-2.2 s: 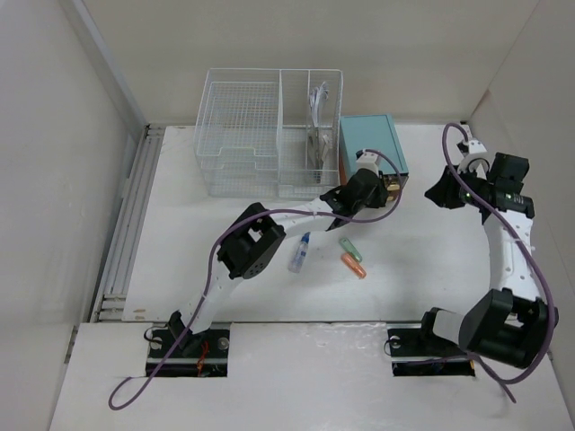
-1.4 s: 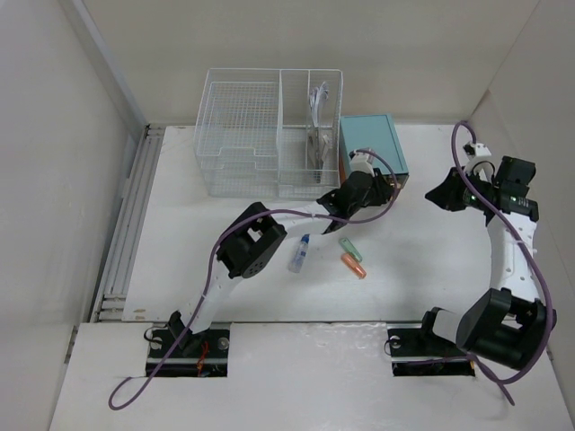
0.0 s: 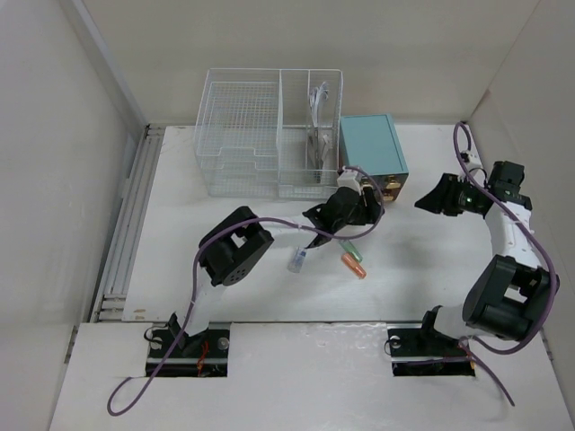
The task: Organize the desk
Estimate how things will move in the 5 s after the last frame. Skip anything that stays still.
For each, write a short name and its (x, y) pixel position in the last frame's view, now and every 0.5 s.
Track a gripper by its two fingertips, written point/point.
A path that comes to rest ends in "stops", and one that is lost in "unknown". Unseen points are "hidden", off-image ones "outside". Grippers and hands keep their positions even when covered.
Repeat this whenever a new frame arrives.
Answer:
clear drawer with gold knob: (386, 194) (386, 194) (386, 194) (386, 194) (386, 194) (386, 194) (386, 195) (388, 202) (390, 212) stops
robot's left gripper: (369, 210)/(383, 211) (352, 218)/(365, 221) (273, 240)/(295, 241) (284, 250)/(306, 250) (302, 250)/(321, 251) (304, 253)/(323, 254) (306, 255)/(326, 256) (307, 256)/(327, 257) (309, 258)/(328, 260) (311, 255)/(331, 258) (315, 261)/(322, 261)
robot's right gripper: (416, 203)/(424, 204) (400, 215)/(406, 216) (368, 213)/(379, 214) (390, 204)/(402, 209) (384, 204)/(392, 213) (381, 193)/(385, 201) (382, 192)/(383, 198) (386, 209)/(389, 214) (388, 224)/(393, 233) (394, 220)/(397, 223) (349, 211)/(352, 207)

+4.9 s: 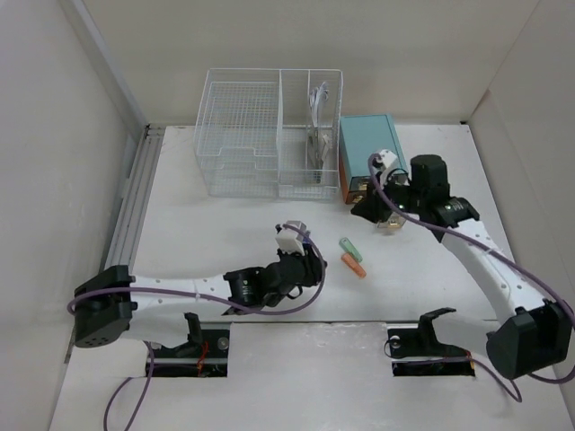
green highlighter: (350, 249) (350, 249) (350, 249) (352, 249) (370, 230) (396, 203) (390, 208) (387, 214) stops
robot's left gripper: (318, 260)/(325, 261) (296, 265)/(308, 266) (293, 268)/(310, 270) (294, 268)/(311, 271) (307, 268)/(325, 272) (331, 264)/(349, 270) (340, 257)/(360, 262) (348, 260)/(354, 261) (343, 269)/(356, 266) (344, 271)/(359, 266) (345, 265)/(352, 263)
robot's right gripper: (352, 209)/(355, 206) (347, 243)/(353, 236) (345, 249)/(353, 240) (344, 249)/(350, 241) (347, 229)/(352, 223) (389, 195)/(395, 190) (385, 205)/(396, 195) (409, 179)/(422, 172) (419, 178)/(432, 173) (423, 178)/(436, 172) (427, 180)/(439, 174)

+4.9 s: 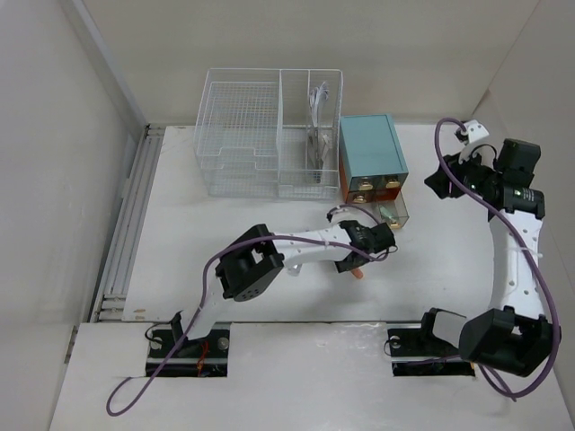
orange highlighter: (352, 266) (354, 261) (376, 234) hidden hidden hidden (388, 207) stops
robot's left gripper: (343, 266)/(354, 263) (348, 263)/(356, 262) (371, 224)/(379, 224) (379, 195)/(387, 195) (390, 199)/(398, 200) (385, 199)/(398, 201) (382, 202)/(385, 202) (329, 247)/(343, 251) (292, 250)/(322, 251) (287, 251)/(308, 252) (295, 254)/(309, 257)
robot's right gripper: (426, 179)/(438, 173) (424, 185)/(436, 178) (430, 187)/(442, 182) (434, 188)/(446, 182) (434, 188)/(446, 183) (434, 189)/(446, 184) (437, 194)/(437, 194) (424, 204)/(424, 204) (399, 222)/(399, 222) (394, 222)/(394, 222) (393, 222)/(393, 222)

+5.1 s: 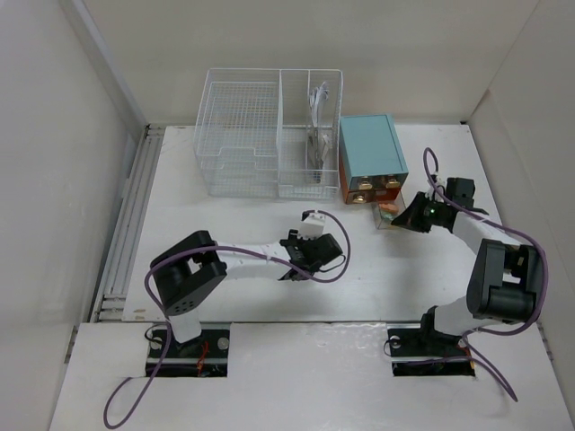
clear drawer with gold knob: (391, 213) (391, 213) (389, 209) (387, 197) stops
robot's left gripper: (295, 255)/(309, 258) (293, 256)/(313, 260) (294, 257)/(315, 261) (293, 257)/(315, 262) (293, 259)/(314, 263) (294, 260)/(316, 264) (302, 255)/(325, 259) (344, 240)/(350, 241) (365, 231)/(371, 229) (356, 215)/(363, 208) (354, 206)/(360, 198)
robot's right gripper: (392, 222)/(392, 222) (392, 223)/(392, 223) (394, 218)/(394, 218) (389, 195)/(389, 195) (390, 193)/(391, 194) (370, 207)/(384, 216) (371, 192)/(383, 195) (420, 166)/(420, 166) (438, 165)/(439, 165) stops

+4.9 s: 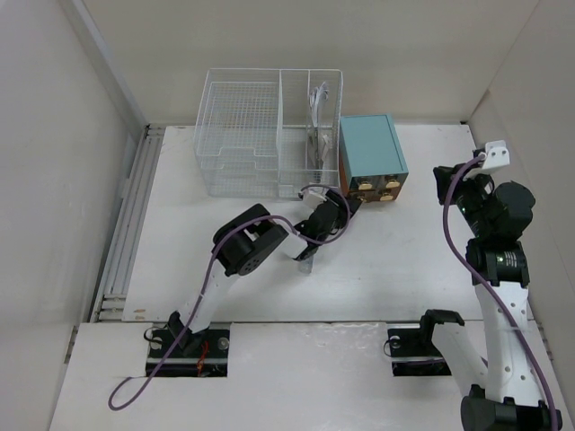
clear drawer with gold knob: (360, 196) (360, 196) (360, 196) (363, 206) stops
robot's left gripper: (353, 208)/(359, 200) (359, 201)/(365, 194) (360, 201)/(363, 197) (366, 216)/(369, 212) (376, 233)/(385, 224) (384, 247)/(386, 247) (319, 248)/(337, 247) (288, 250)/(307, 250) (297, 250)/(315, 253) (303, 254)/(315, 257) (312, 243)/(322, 245)
robot's right gripper: (436, 166)/(438, 166) (435, 166)/(436, 166) (434, 166)/(436, 166) (434, 167)/(436, 166) (434, 167)/(435, 167) (433, 167)/(435, 167) (404, 183)/(411, 181) (389, 196)/(397, 190) (391, 196)/(400, 190) (396, 195)/(405, 190) (396, 197)/(407, 191)

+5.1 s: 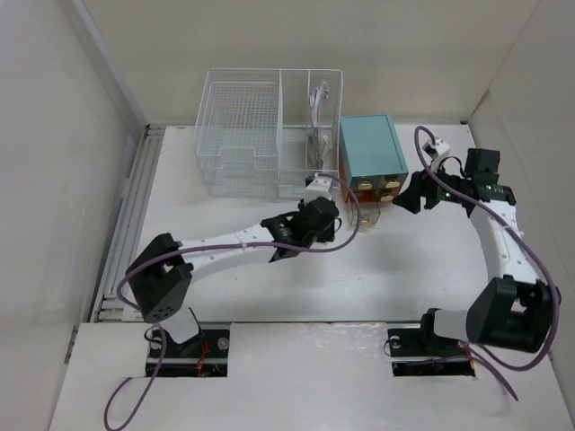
clear bottle with blue cap: hidden (340, 188) (350, 198) (347, 203) (346, 206) (344, 207) (346, 205) (353, 203) (358, 201) hidden hidden
clear drawer with gold knob: (364, 210) (364, 210) (364, 210) (364, 210) (364, 210) (363, 210) (363, 212) (364, 217) (365, 222) (367, 225) (368, 228)
robot's left gripper: (321, 225)/(332, 226) (346, 195)/(355, 197) (343, 200)/(351, 203) (341, 213)/(349, 217) (338, 216)/(345, 220) (336, 216)/(344, 220) (333, 214)/(342, 218) (339, 217)/(347, 219) (359, 206)/(367, 208) (367, 212)/(375, 213) (367, 207)/(380, 209)
robot's right gripper: (393, 200)/(406, 191) (399, 214)/(399, 212) (392, 228)/(391, 219) (377, 224)/(375, 214) (370, 214)/(368, 205) (371, 215)/(369, 206) (372, 215)/(371, 212) (374, 221)/(374, 220) (377, 231)/(377, 231) (380, 236)/(380, 235) (381, 237)/(380, 236)

